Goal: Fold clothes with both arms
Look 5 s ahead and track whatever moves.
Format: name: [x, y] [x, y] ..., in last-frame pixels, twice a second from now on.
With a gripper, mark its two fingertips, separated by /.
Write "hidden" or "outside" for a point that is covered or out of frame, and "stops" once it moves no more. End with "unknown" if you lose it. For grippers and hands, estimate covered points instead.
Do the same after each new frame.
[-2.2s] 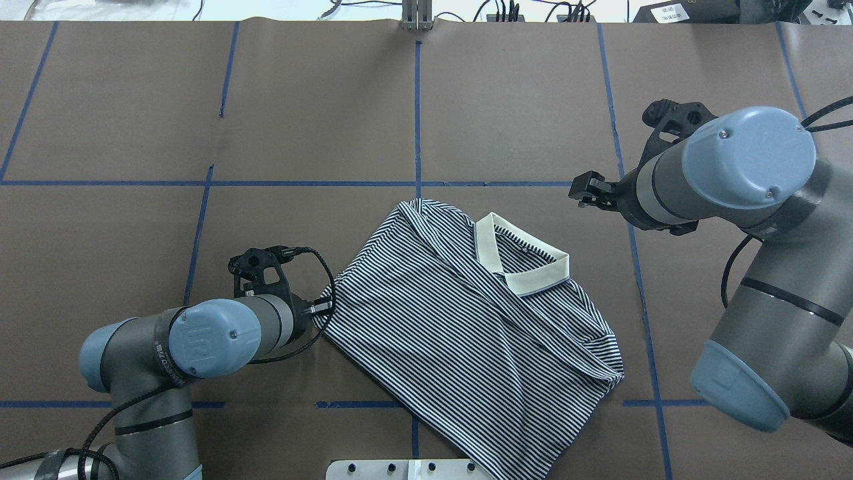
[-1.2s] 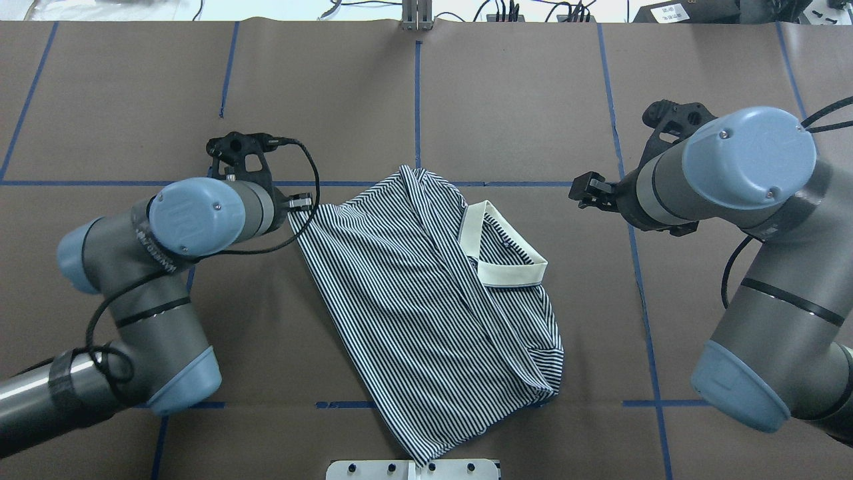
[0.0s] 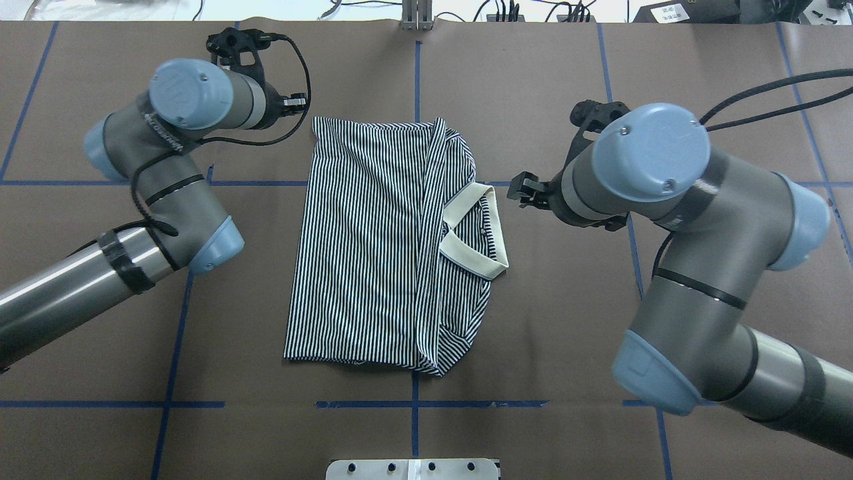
striped shirt with white collar: [389, 245] [389, 245] [389, 245] [389, 245] [389, 245] [389, 245] [389, 245] [389, 245] [390, 245] [398, 245] [408, 245]
robot's left gripper: [282, 113]/[291, 112] [255, 130]/[264, 129] [256, 137]/[266, 136] stops
robot's right gripper: [525, 204]/[581, 221] [448, 258]/[502, 266] [407, 312]/[460, 312] [405, 331]/[455, 327] [429, 338]/[479, 330] [479, 321]/[529, 310] [447, 303]/[498, 291] [406, 298]/[455, 288] [416, 302]/[463, 292] [442, 296]/[489, 285] [485, 277]/[533, 263]

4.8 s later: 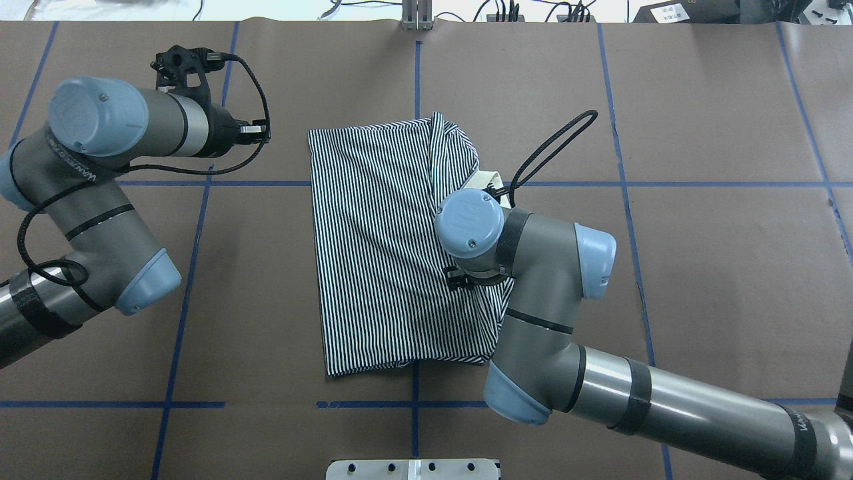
robot's right gripper: [470, 285]/[517, 273] [518, 270]/[566, 254] [479, 248]/[528, 234] [423, 227]/[470, 217] [432, 226]/[477, 215] [469, 213]/[514, 199] [502, 198]/[547, 183] [472, 231]/[524, 237] [467, 284]/[505, 307] [480, 305]/[512, 327] [482, 319]/[509, 337]

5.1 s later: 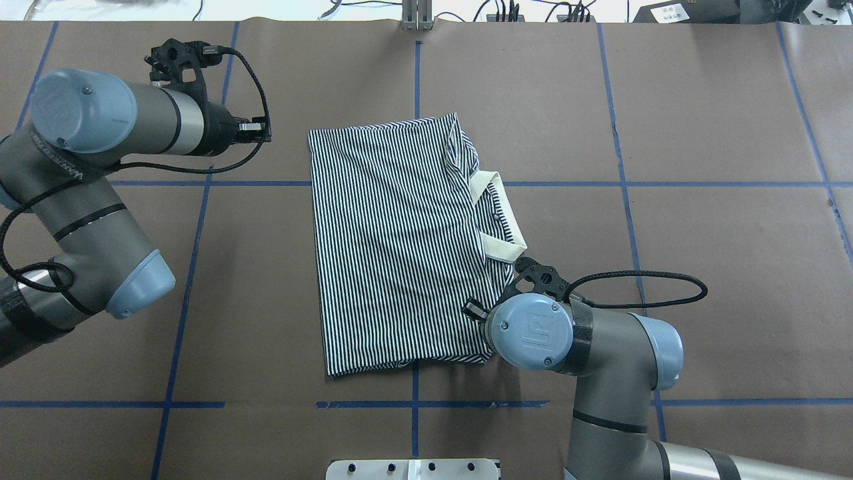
striped shirt with white collar: [408, 245] [408, 245] [409, 251] [411, 257] [412, 263] [412, 263] [412, 263] [413, 264] [417, 281] [421, 262] [425, 229]
robot's left gripper: [258, 136]/[269, 135] [257, 136]/[268, 135] [262, 149]/[274, 146] [303, 270]/[319, 261] [303, 360]/[322, 350] [305, 384]/[323, 374] [308, 386]/[325, 378] [318, 382]/[319, 382] [324, 381]/[324, 381] [324, 295]/[325, 294] [314, 217]/[315, 217]
robot's right gripper: [483, 320]/[509, 338] [494, 329]/[497, 331] [486, 332]/[487, 333] [482, 353]/[483, 353] [482, 355]/[483, 356] [482, 355]/[483, 356] [482, 356]/[483, 356] [483, 356]/[484, 357] [487, 375]/[488, 375] [498, 303]/[499, 304] [489, 203]/[490, 203]

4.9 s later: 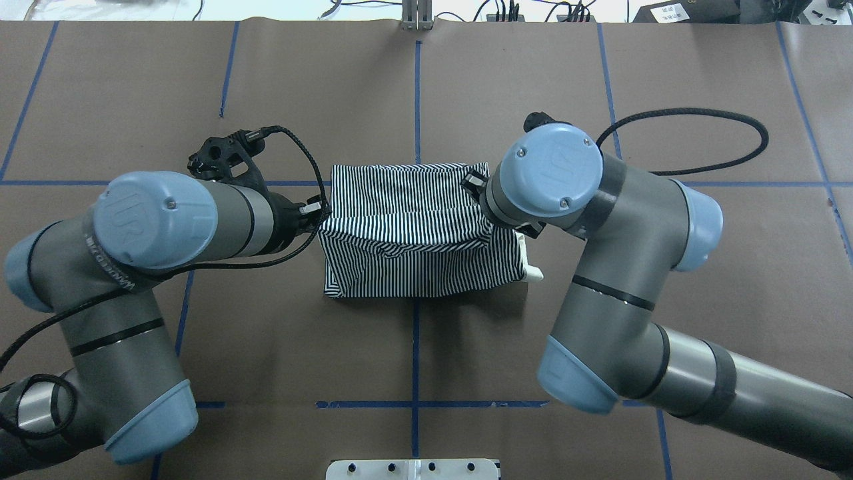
striped shirt with white collar: [425, 231] [424, 220] [423, 210] [425, 208] [428, 206] [427, 201] [424, 188] stops
robot's left gripper: [314, 223]/[315, 223] [324, 192]/[324, 191] [321, 147]/[322, 146] [316, 124]/[331, 121] [350, 187]/[351, 187] [390, 190]/[390, 190] [390, 120]/[391, 120] [378, 90]/[379, 90] [323, 104]/[323, 104] [307, 109]/[307, 109] [289, 116]/[289, 116]
robot's right gripper: [492, 212]/[493, 212] [472, 165]/[473, 165] [469, 142]/[469, 143] [468, 107]/[487, 121] [471, 98]/[510, 127] [484, 109]/[523, 138] [502, 122]/[541, 150] [486, 138]/[525, 165] [446, 153]/[474, 173] [448, 158]/[448, 158] [479, 115]/[479, 115]

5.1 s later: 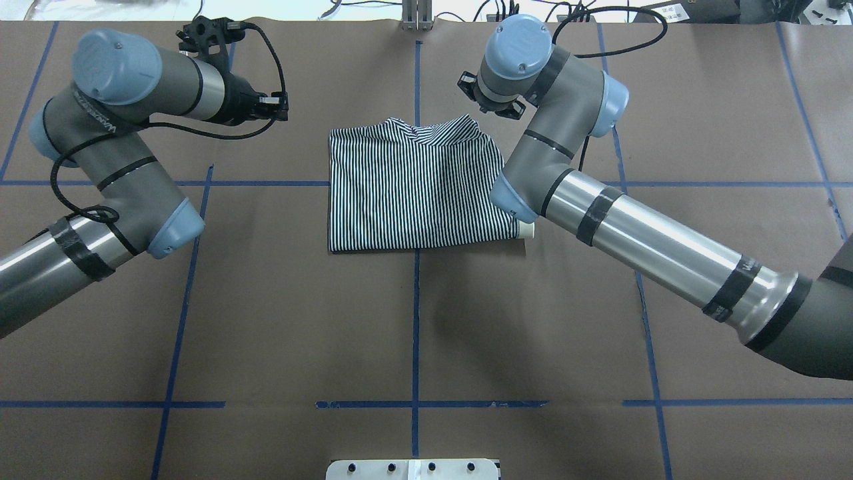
robot's left gripper: [283, 115]/[284, 115] [204, 110]/[204, 110] [52, 81]/[52, 81] outside outside outside outside outside stops
robot's right gripper: [485, 108]/[485, 108] [573, 85]/[573, 85] [731, 75]/[764, 82] outside outside outside outside outside outside outside outside

